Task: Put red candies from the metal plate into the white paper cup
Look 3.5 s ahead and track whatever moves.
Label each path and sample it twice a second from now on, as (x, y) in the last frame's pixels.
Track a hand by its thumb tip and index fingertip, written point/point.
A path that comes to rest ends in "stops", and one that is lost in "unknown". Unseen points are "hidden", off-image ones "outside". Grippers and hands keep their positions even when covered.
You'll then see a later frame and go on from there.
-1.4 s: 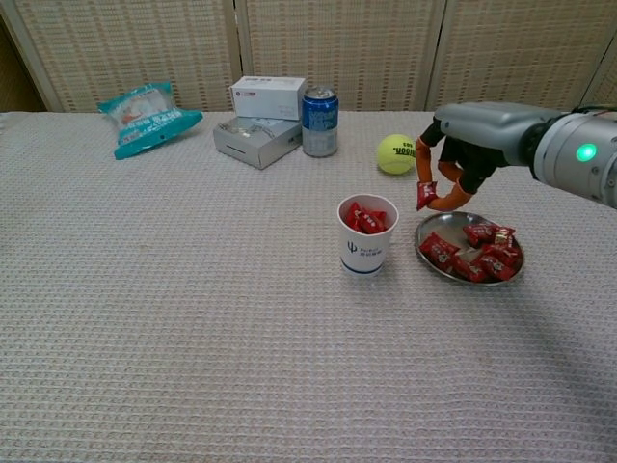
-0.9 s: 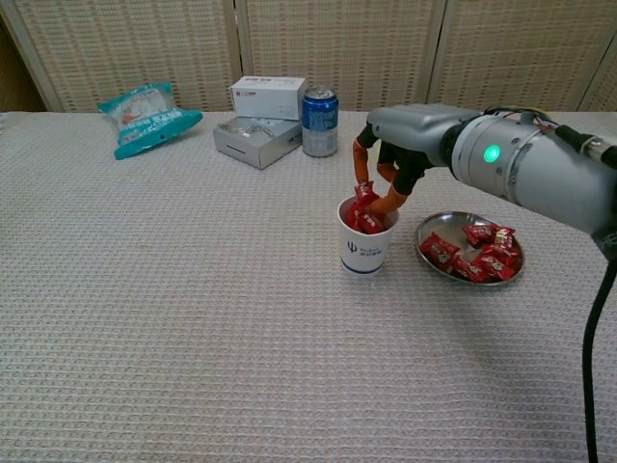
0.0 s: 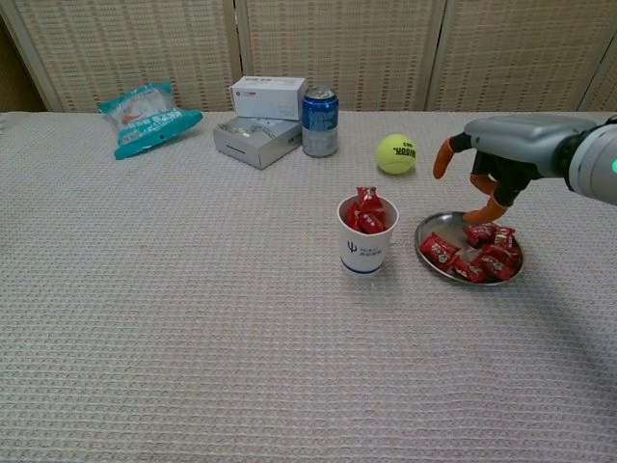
red wrapped candy: (438, 251) (438, 251) (438, 246) (432, 230) (394, 197) (367, 208) (369, 219) (366, 225)
robot hand with orange fingertips: (465, 217)/(438, 176) (450, 263)/(425, 226) (446, 260)/(430, 231) (438, 241)/(431, 216) (394, 210)/(387, 184) (368, 220)/(353, 189) (394, 215)/(365, 167) (421, 200)/(387, 136)

